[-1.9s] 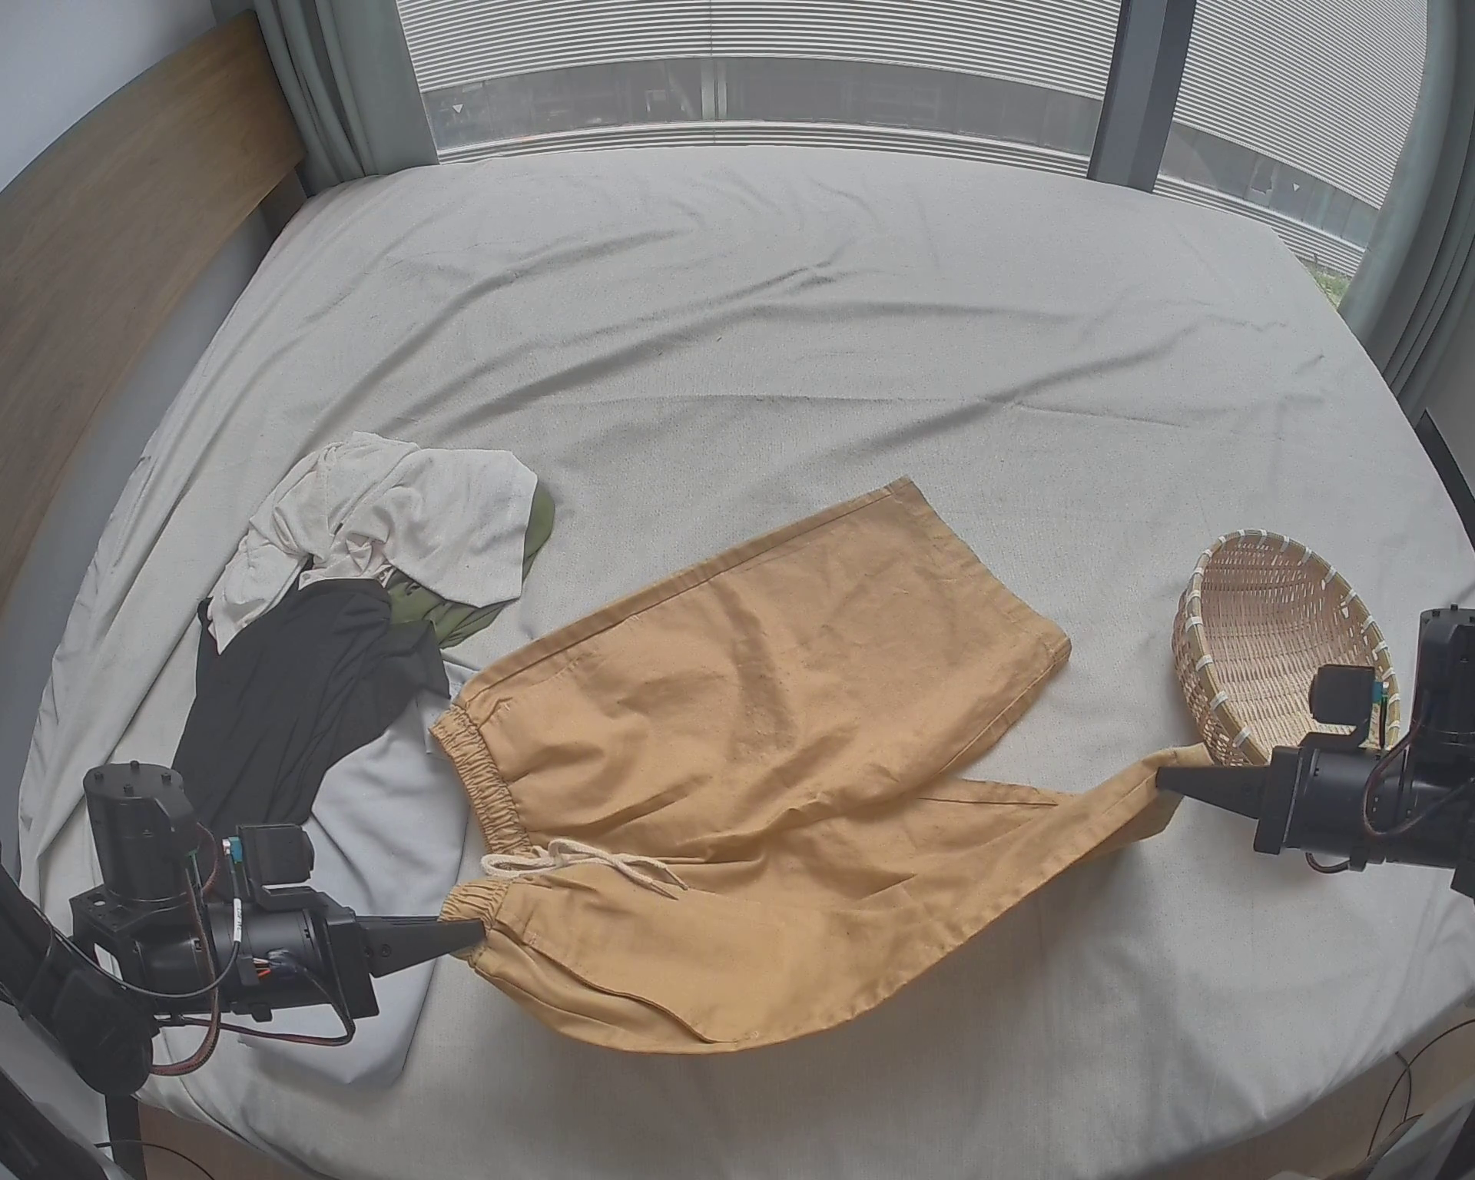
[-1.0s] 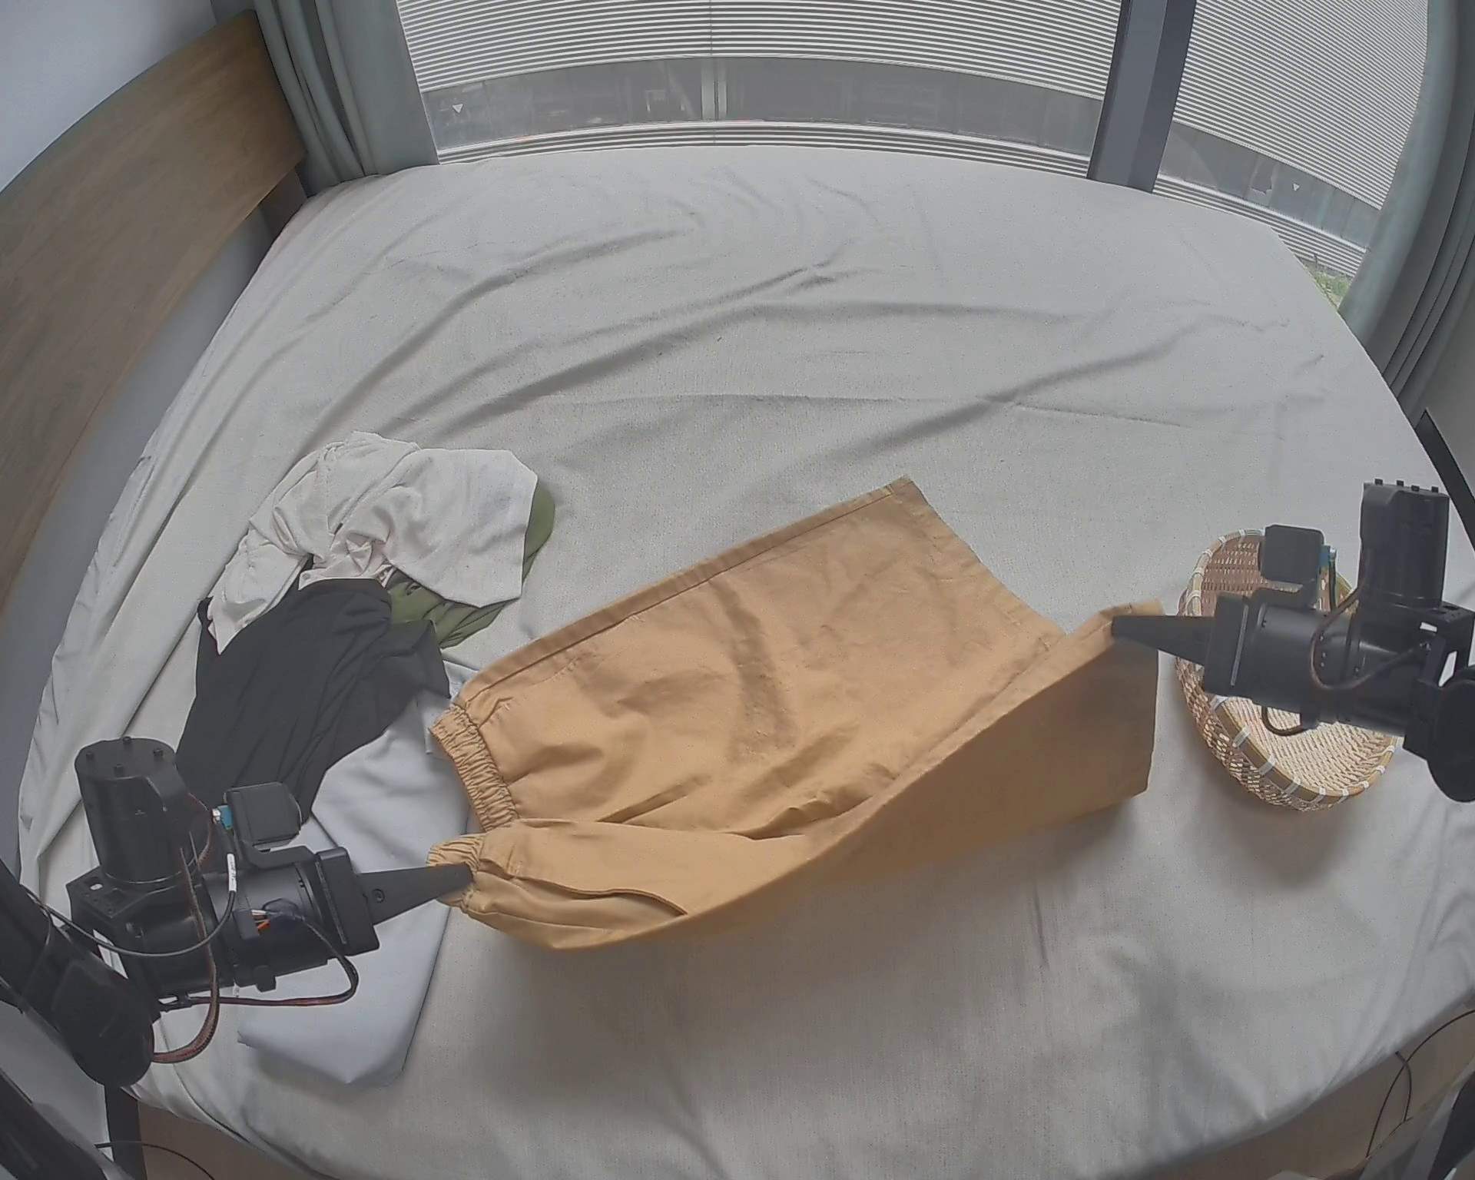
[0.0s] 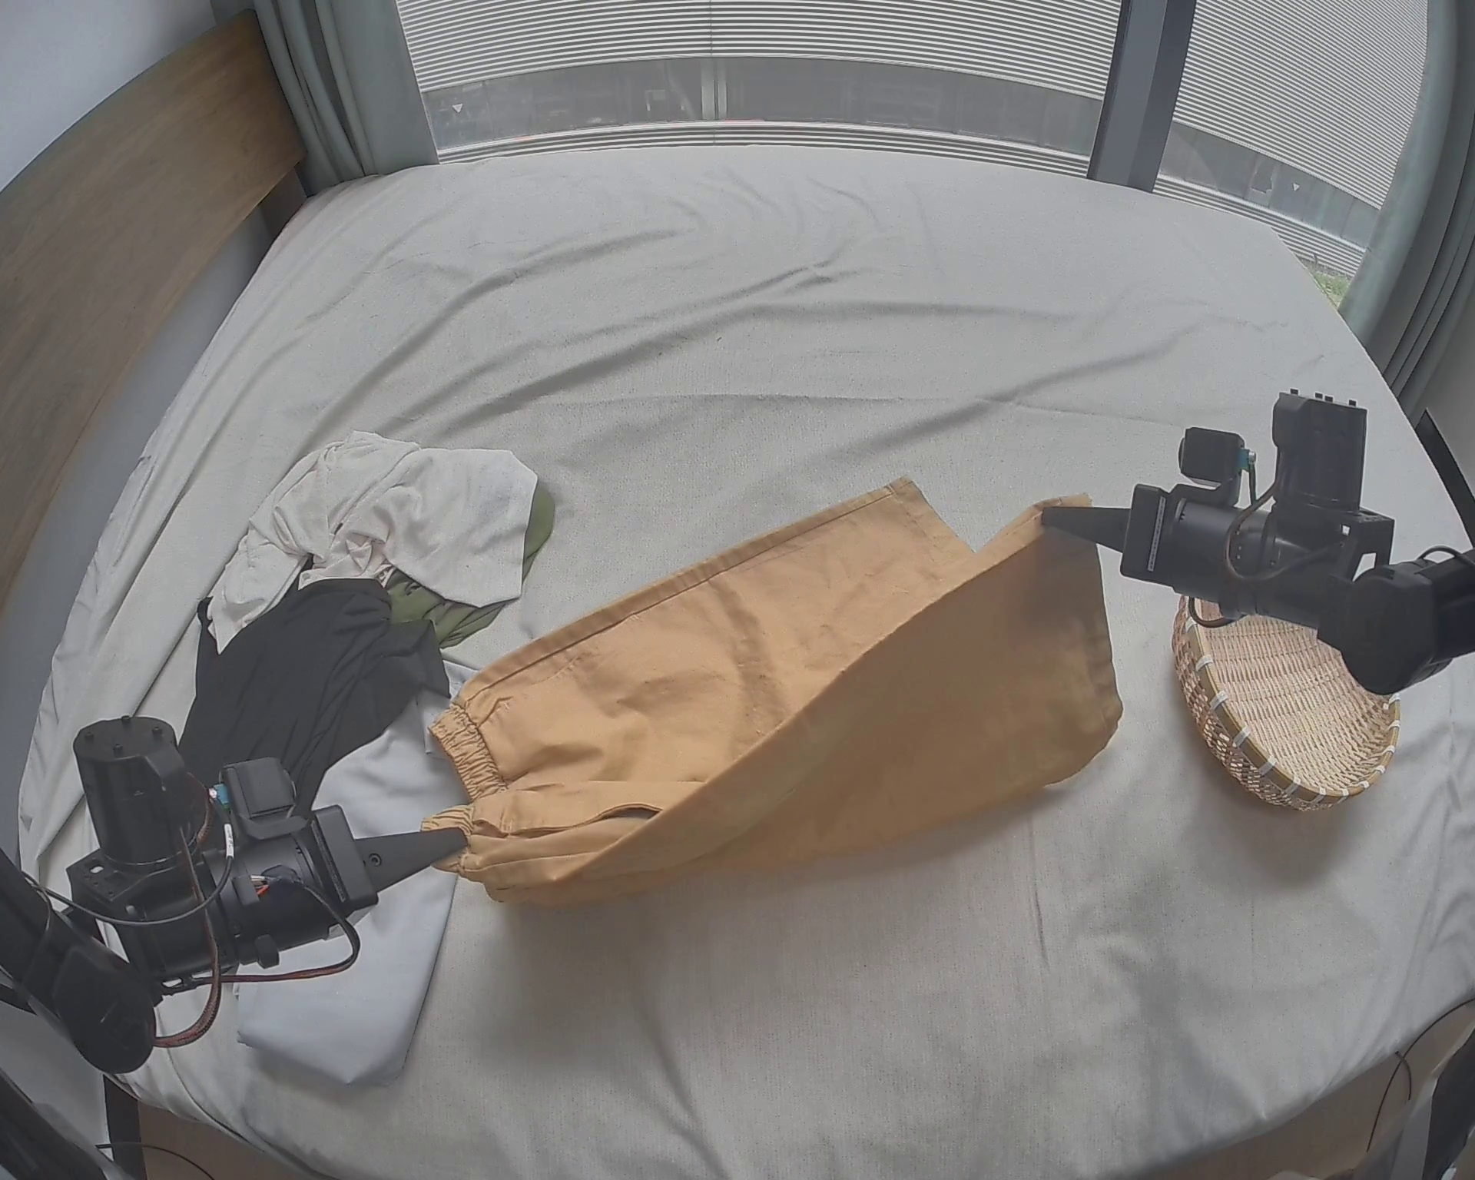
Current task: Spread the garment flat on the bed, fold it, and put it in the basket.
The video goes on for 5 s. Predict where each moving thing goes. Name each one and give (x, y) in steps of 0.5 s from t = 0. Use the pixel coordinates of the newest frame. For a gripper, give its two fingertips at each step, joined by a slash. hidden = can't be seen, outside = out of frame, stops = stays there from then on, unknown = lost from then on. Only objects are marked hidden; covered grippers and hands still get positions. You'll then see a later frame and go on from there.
tan shorts: (790, 708) (781, 699) (771, 694) (765, 698) stops
robot's left gripper: (456, 837)/(459, 834) (446, 801)/(450, 796) (447, 779)/(451, 774) (419, 779)/(463, 709) (409, 760)/(455, 686) (412, 733)/(460, 667) (429, 734)/(493, 707) (438, 753)/(505, 732) (441, 758)/(508, 738) stops
robot's right gripper: (1045, 504)/(1049, 505) (1012, 474)/(1015, 475) (981, 459)/(984, 459) (940, 427)/(994, 440) (937, 424)/(1002, 440) (943, 481)/(1010, 496) (995, 563)/(1054, 579) (1016, 660)/(1068, 679) (1004, 719)/(1057, 741) (967, 698)/(1021, 726) (921, 671)/(976, 698)

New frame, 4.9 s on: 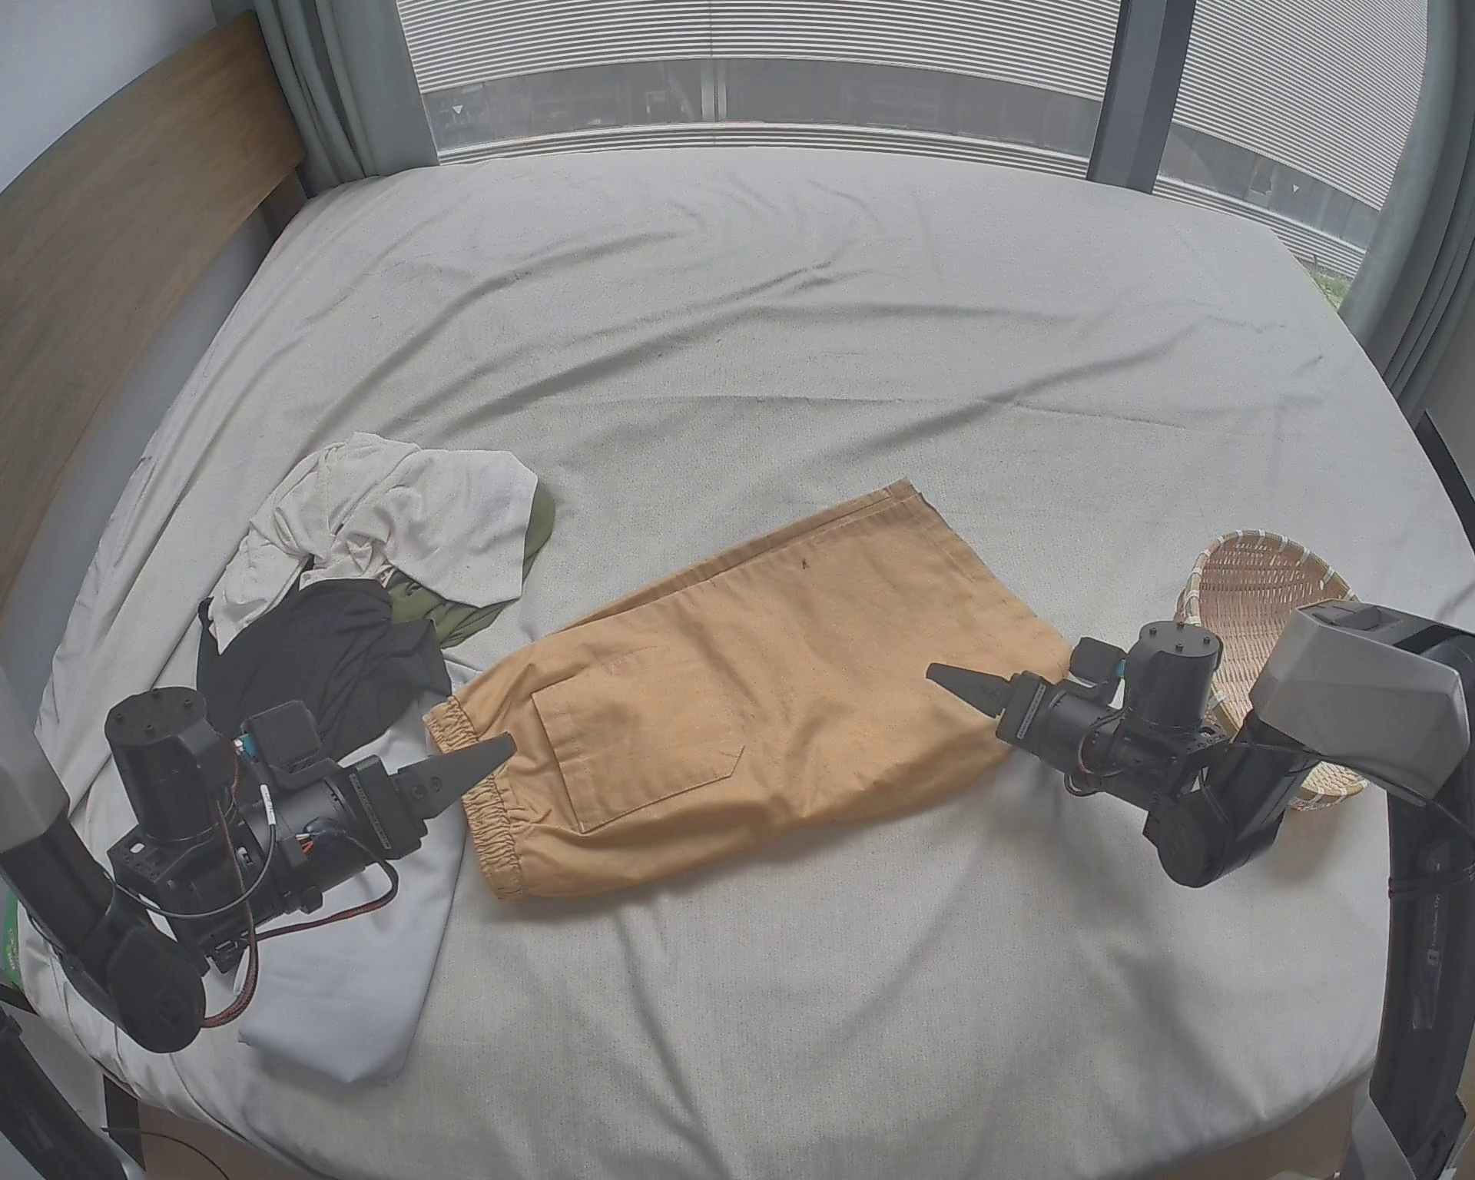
tan shorts: (756, 703) (756, 703) (756, 703) (783, 730) (810, 757) (826, 775) (835, 787) (844, 800) stops
robot's left gripper: (441, 765)/(508, 744) (442, 766)/(509, 746) (443, 769)/(511, 750) (446, 771)/(514, 752) (457, 778)/(526, 761) (476, 809)/(547, 792) (488, 825)/(560, 810) (487, 823)/(560, 808) (487, 821)/(559, 805) (493, 802)/(560, 786) (493, 801)/(560, 785)
robot's right gripper: (928, 672)/(983, 699) (919, 671)/(967, 694) (938, 697)/(942, 699) (969, 726)/(973, 727) (1009, 786)/(1013, 786) (1033, 838)/(1037, 837) (1023, 855)/(1062, 850) (1061, 869)/(1132, 863) (1146, 811)/(1212, 814) (1136, 688)/(1196, 679) (1078, 628)/(1139, 617)

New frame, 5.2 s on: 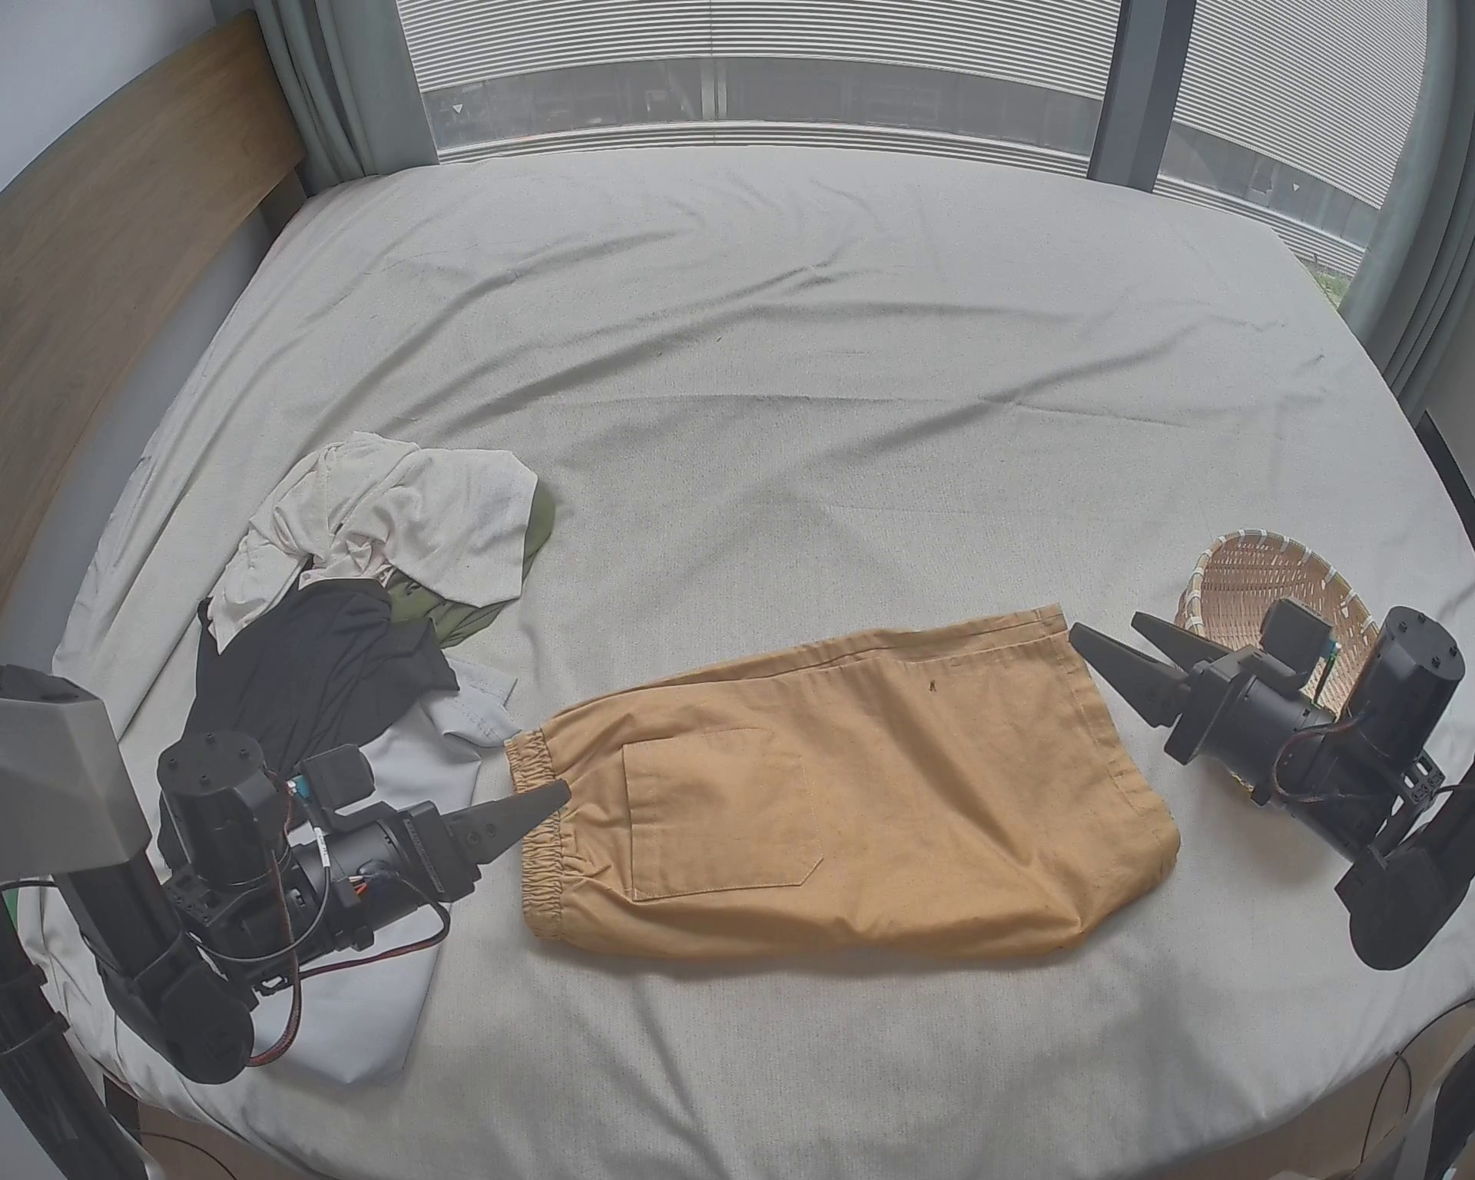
tan shorts: (844, 800) (844, 800) (844, 800) (844, 800) (844, 800) (844, 800) (836, 798) (793, 797) (749, 797) (735, 797) (726, 798)
robot's left gripper: (495, 808)/(564, 793) (500, 832)/(575, 822) (508, 851)/(585, 837) (529, 857)/(605, 842) (560, 852)/(636, 838) (584, 849)/(622, 840) (583, 817)/(593, 813) (520, 806)/(530, 802) (480, 804)/(489, 799) (447, 809)/(456, 804) (476, 778)/(484, 773)
robot's right gripper: (1080, 623)/(1141, 612) (1077, 625)/(1139, 614) (1075, 629)/(1136, 617) (1072, 631)/(1134, 618) (1063, 637)/(1124, 623) (1060, 638)/(1121, 623) (1060, 640)/(1122, 626) stops

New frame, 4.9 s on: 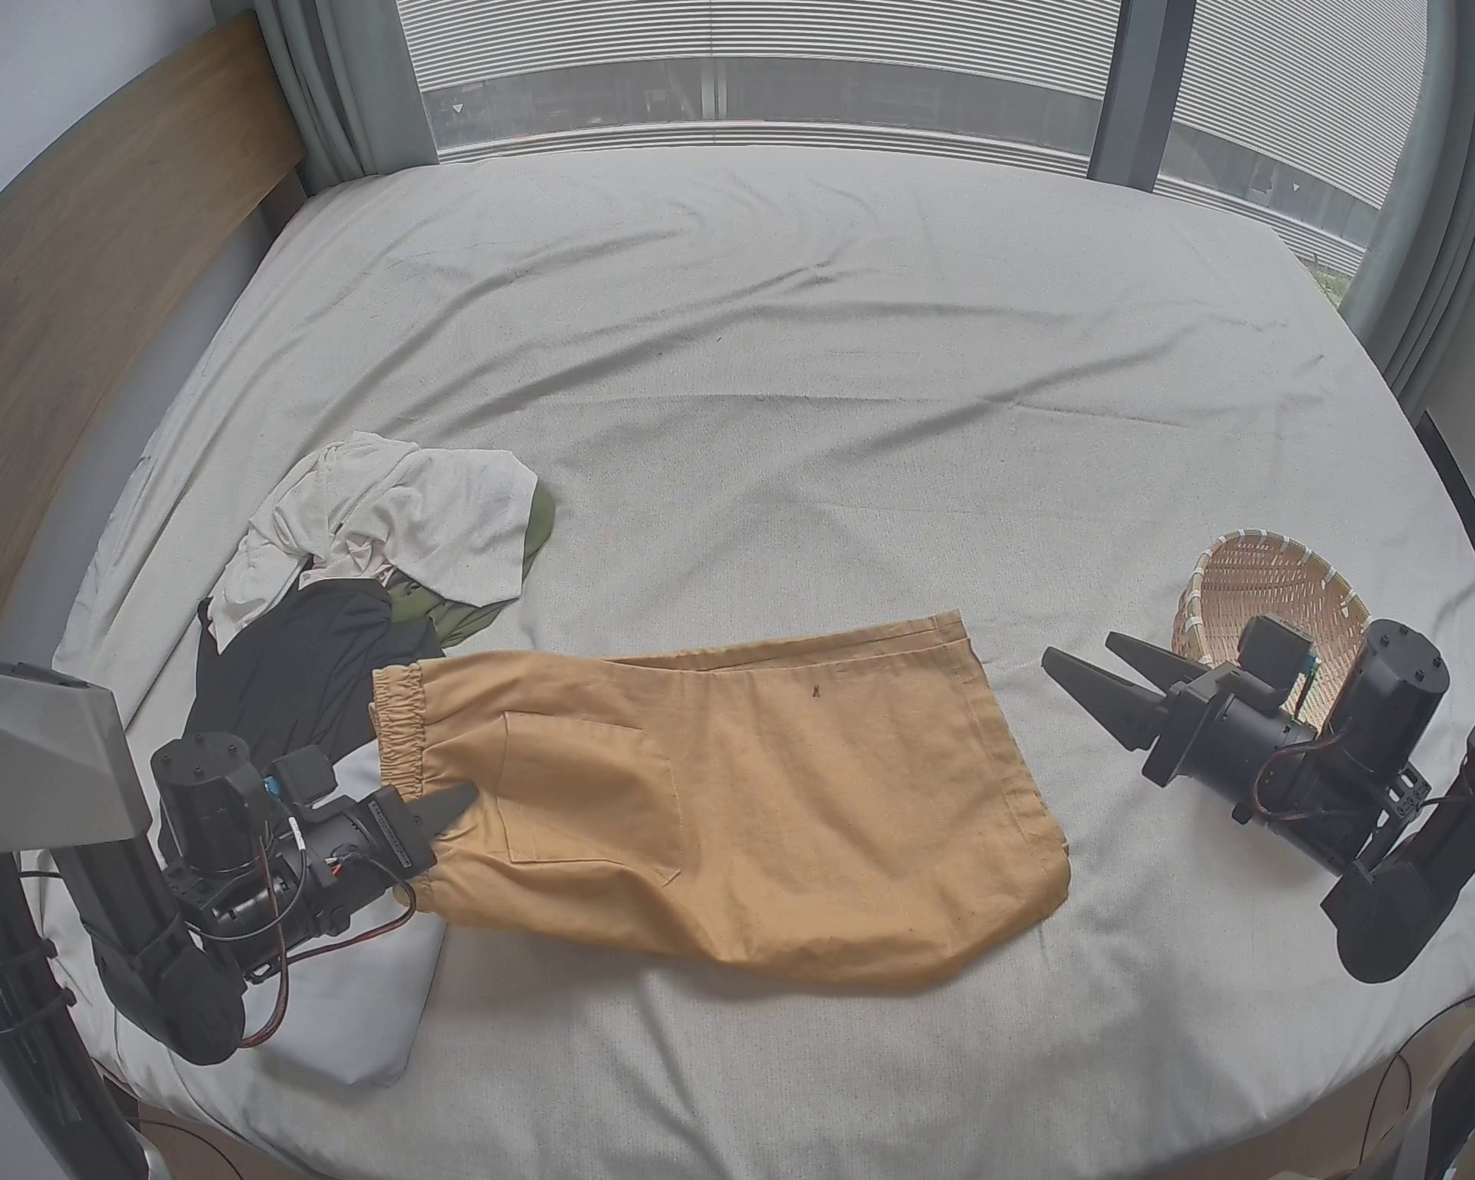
tan shorts: (726, 797) (728, 801) (723, 793) (732, 790) (767, 793) (818, 790) (841, 786) (865, 785) (879, 789) stops
robot's left gripper: (465, 790)/(474, 785) (484, 787)/(493, 784) (462, 755)/(473, 751) (515, 748)/(527, 745) (590, 745)/(604, 743) (692, 707)/(707, 705) (801, 700)/(817, 699) (875, 704)/(891, 703) (916, 711)/(931, 710) (887, 721)/(961, 717) (863, 724)/(977, 716)
robot's right gripper: (1053, 648)/(1115, 633) (1053, 647)/(1115, 631) (1053, 646)/(1115, 630) (1053, 646)/(1115, 631) (1055, 643)/(1117, 628) (1060, 631)/(1120, 618) (1063, 621)/(1123, 610) (1070, 606)/(1128, 598) (1077, 593)/(1134, 588) stops

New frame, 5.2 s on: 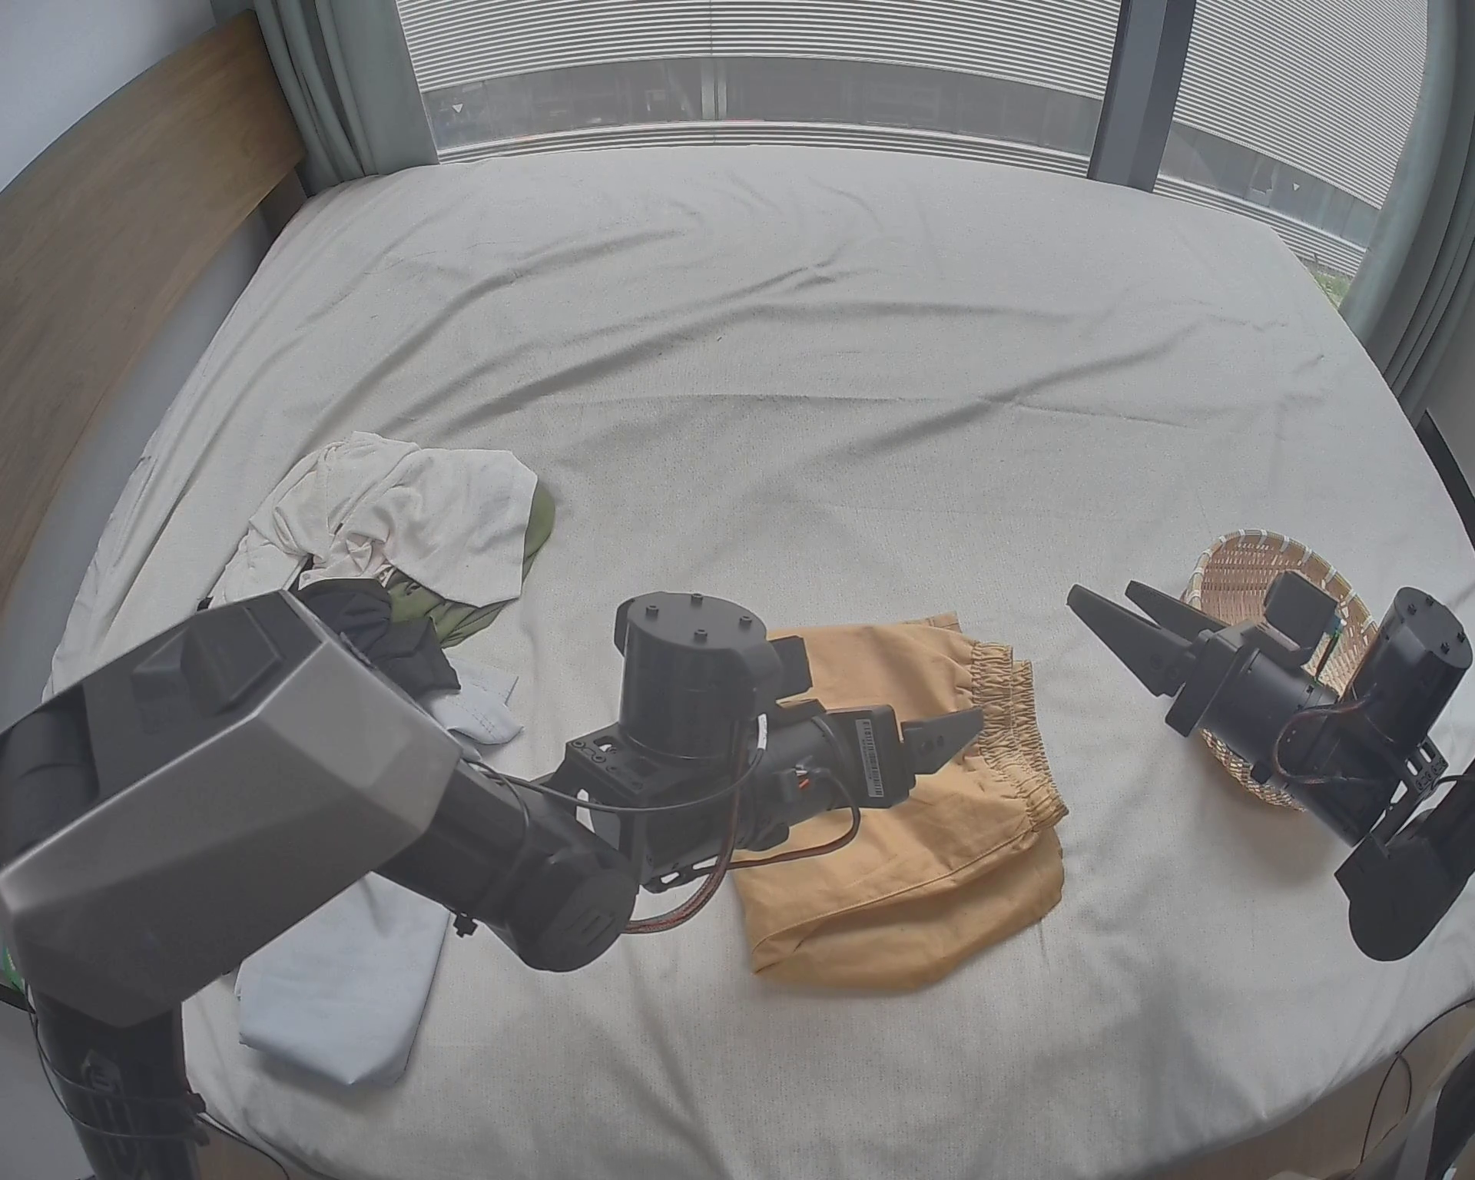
robot's left gripper: (858, 723)/(975, 715) (800, 684)/(920, 671) (627, 599)/(739, 575) (478, 641)/(564, 634) (478, 703)/(560, 707) (492, 722)/(575, 729) (494, 728)/(577, 734) (501, 731)/(584, 739) (513, 741)/(597, 751) (519, 743)/(604, 755) (524, 753)/(609, 765)
robot's right gripper: (1080, 586)/(1135, 582) (1076, 595)/(1132, 590) (1070, 615)/(1128, 608) (1042, 681)/(1105, 671) (1014, 812)/(1083, 793) (998, 839)/(1068, 823) (994, 840)/(1065, 825) (988, 820)/(1060, 809) (995, 801)/(1033, 796) (1008, 797)/(1019, 795) (974, 804)/(1047, 788)

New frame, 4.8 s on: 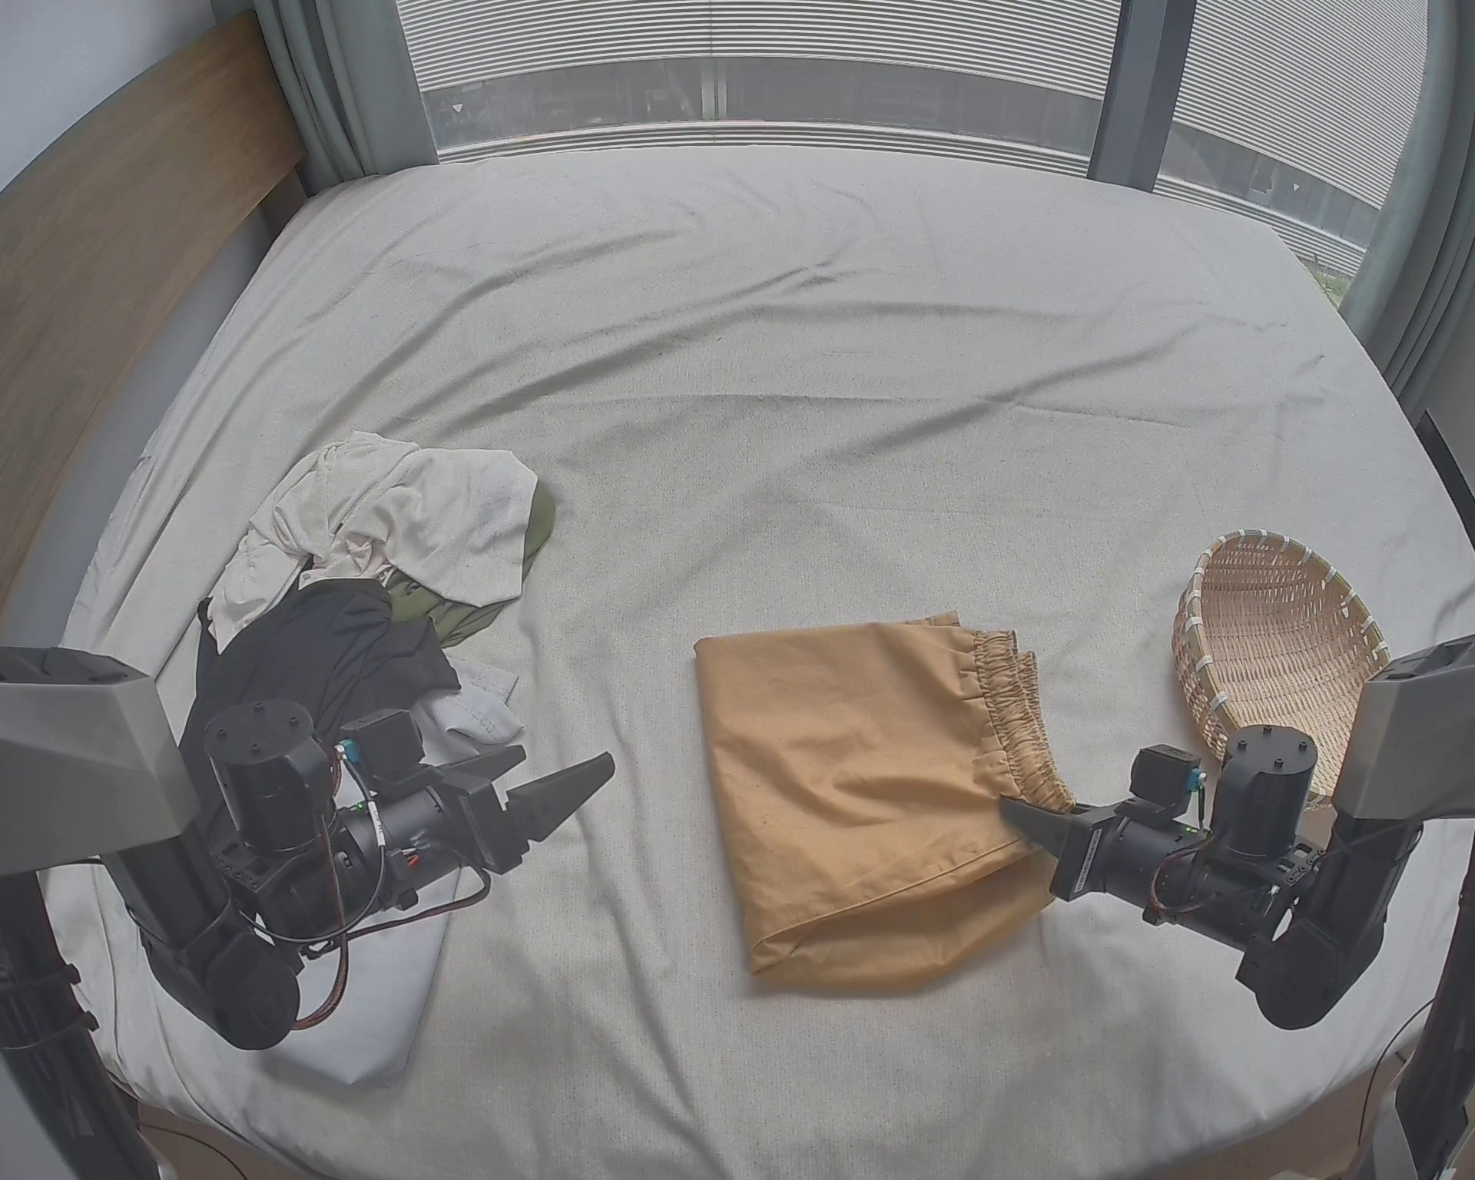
robot's right gripper: (1002, 798)/(1027, 793) (973, 798)/(1051, 781) (1006, 817)/(1015, 814) (1032, 863)/(1041, 861) (1006, 875)/(1077, 858) (998, 878)/(1078, 864) (960, 865)/(1031, 862) (950, 852)/(1020, 851) (928, 839)/(999, 836) (933, 820)/(987, 821) (948, 820)/(964, 820)

